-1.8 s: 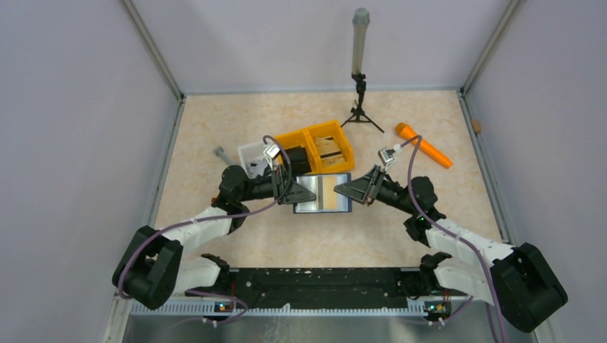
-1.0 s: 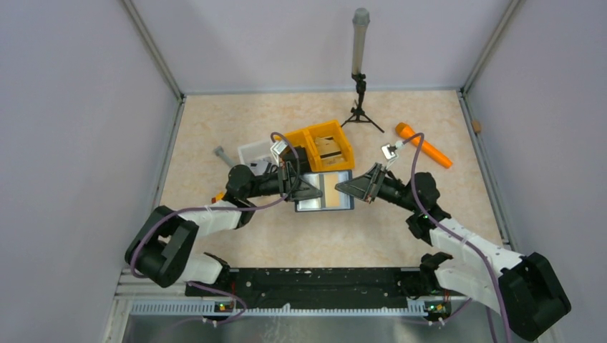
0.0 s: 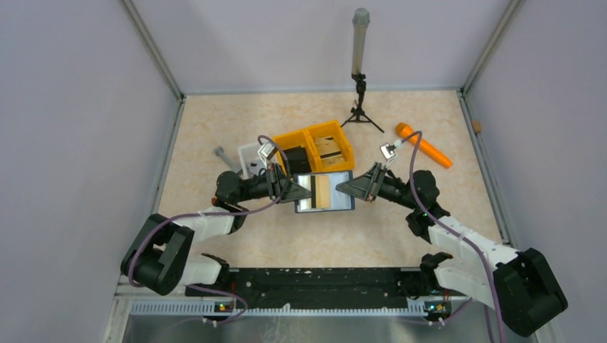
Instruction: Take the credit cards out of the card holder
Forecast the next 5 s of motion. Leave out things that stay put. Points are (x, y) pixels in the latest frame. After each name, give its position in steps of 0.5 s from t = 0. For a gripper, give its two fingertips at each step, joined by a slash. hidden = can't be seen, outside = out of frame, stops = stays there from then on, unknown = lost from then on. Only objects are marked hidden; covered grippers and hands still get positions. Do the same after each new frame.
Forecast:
dark blue card holder: (324, 191) (324, 191) (332, 190) (353, 190) (376, 183) (382, 186) (390, 184) (403, 178) (432, 170) (439, 169) (426, 170)
gold credit card: (320, 192) (320, 192) (315, 190) (308, 185) (307, 178) (306, 157) hidden hidden hidden hidden hidden
robot's left gripper: (312, 193)/(312, 193) (317, 195)/(317, 195) (308, 191)/(308, 191) (302, 193)/(302, 193) (306, 182)/(306, 182) (309, 164)/(309, 164) (310, 139)/(310, 139) (322, 133)/(322, 133) (325, 140)/(325, 140) (326, 137)/(329, 145) (323, 143)/(331, 155)
robot's right gripper: (337, 185)/(338, 185) (337, 184)/(337, 185) (344, 183)/(344, 183) (362, 185)/(363, 186) (385, 179)/(388, 180) (391, 183)/(393, 183) (400, 181)/(402, 182) (410, 178)/(412, 179) (447, 172)/(449, 174) (448, 173)/(450, 174) (436, 172)/(439, 173)

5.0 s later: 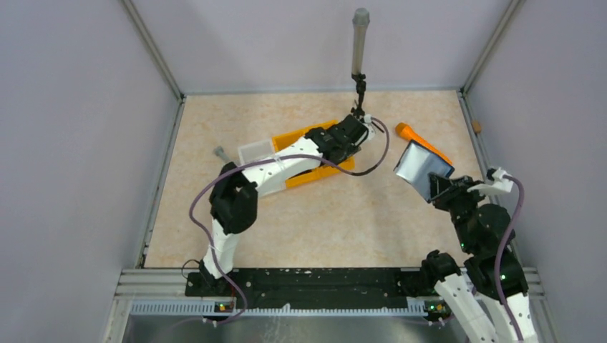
dark blue card holder: (424, 171) (382, 182) (355, 188) (353, 188) (352, 188) (349, 189) (347, 188) (346, 188) (347, 188) (352, 190) (352, 190)
robot's left gripper: (323, 143)/(331, 155) (316, 166)/(336, 181) (322, 180)/(331, 187) (334, 178)/(340, 186) (340, 182)/(341, 184) (338, 184)/(338, 184) (336, 182)/(336, 182) (336, 182)/(336, 182) (336, 183)/(336, 183) (347, 187)/(347, 187) (335, 186)/(344, 190)
robot's right gripper: (433, 172)/(436, 173) (392, 179)/(394, 179) (367, 182)/(368, 182) (364, 182)/(365, 182) (365, 183)/(366, 183) (363, 183)/(364, 183) (361, 186)/(363, 185) (362, 187)/(363, 186) (362, 186)/(363, 186) (363, 187)/(364, 187) (368, 188)/(368, 188)

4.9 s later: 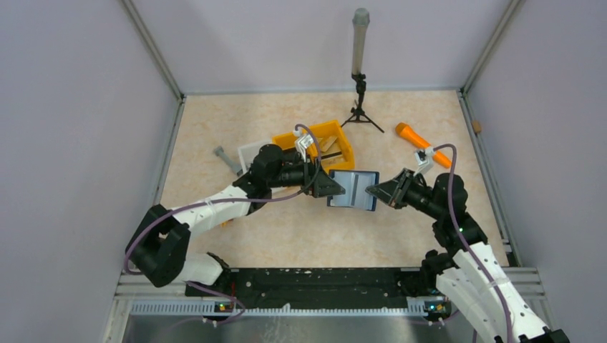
dark blue card holder: (353, 190) (347, 189) (340, 191) (338, 191) (339, 189) (340, 187) (344, 190) (343, 192) (344, 191) (347, 191) (348, 188)
silver credit card: (361, 190) (355, 190) (349, 191) (346, 191) (347, 189) (348, 188) (350, 191) (350, 192) (351, 191) stops
robot's left gripper: (336, 186)/(345, 190) (339, 190)/(342, 192) (330, 193)/(330, 193) (328, 192)/(328, 192) (330, 189)/(330, 189) (334, 189)/(334, 189) (336, 192)/(336, 192) (330, 192)/(330, 192) (310, 176)/(319, 182) (326, 191)/(334, 197) (339, 184)/(345, 188)

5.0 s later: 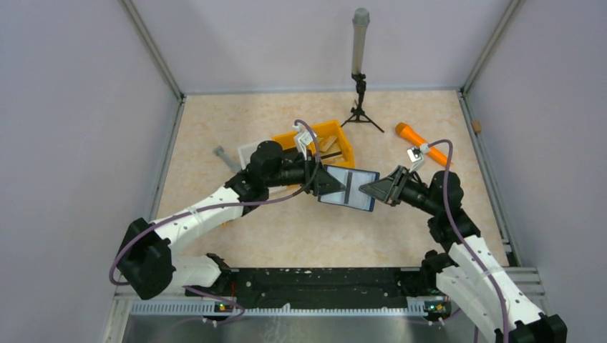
silver credit card: (355, 189) (351, 189) (351, 187) (351, 185) (345, 187) (342, 188) (341, 189) (343, 189) (341, 187) (339, 187) (337, 186)
robot's left gripper: (338, 183)/(344, 186) (335, 179)/(337, 181) (341, 187)/(343, 187) (344, 184)/(344, 184) (335, 187)/(335, 187) (333, 187)/(333, 187) (333, 187)/(333, 187) (335, 189)/(335, 189) (334, 186)/(334, 186) (331, 183)/(331, 184) (336, 188)/(336, 188)

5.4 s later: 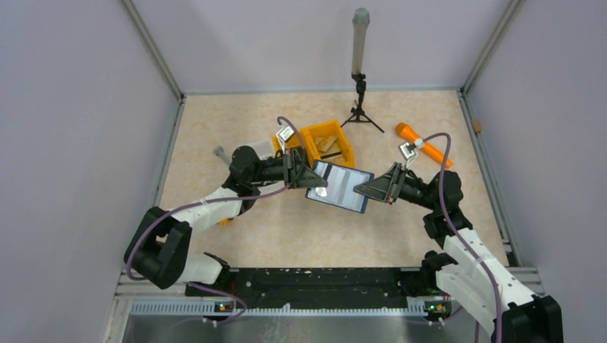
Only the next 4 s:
dark blue card holder: (340, 187) (347, 184) (354, 183) (356, 185) (358, 187) (358, 189) (358, 189) (353, 188) (347, 188)
silver credit card: (330, 183) (292, 177) (265, 174) (270, 177) (270, 178) (269, 178) (267, 179) hidden hidden
robot's left gripper: (327, 182)/(327, 182) (295, 154)/(295, 154) (261, 152)/(261, 152) (261, 160)/(261, 160) (259, 159)/(259, 159) (261, 163)/(261, 166) (259, 162)/(264, 171) (264, 150)/(287, 163) (304, 180)/(311, 186)
robot's right gripper: (354, 187)/(354, 187) (357, 189)/(358, 189) (364, 185)/(365, 185) (368, 185)/(369, 185) (370, 188)/(371, 188) (371, 189)/(372, 188) (370, 188)/(371, 188) (367, 186)/(368, 186) (360, 185)/(360, 185)

